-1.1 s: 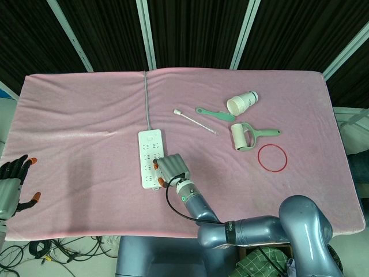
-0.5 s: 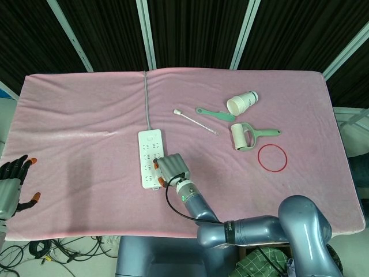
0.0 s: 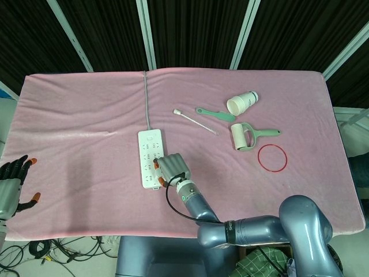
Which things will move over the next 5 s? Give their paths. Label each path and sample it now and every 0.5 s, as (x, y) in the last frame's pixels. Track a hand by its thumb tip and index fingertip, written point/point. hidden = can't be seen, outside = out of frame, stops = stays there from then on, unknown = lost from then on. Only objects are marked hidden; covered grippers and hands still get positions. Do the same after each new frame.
right robot hand: (159, 178)/(157, 168) (158, 178)/(154, 168) (157, 178)/(153, 169) (157, 178)/(152, 169) (156, 180)/(151, 170) (156, 181)/(151, 171) (157, 182)/(152, 171) (157, 182)/(152, 172) (160, 184)/(153, 172) (180, 178)/(170, 148) (202, 166)/(194, 133)

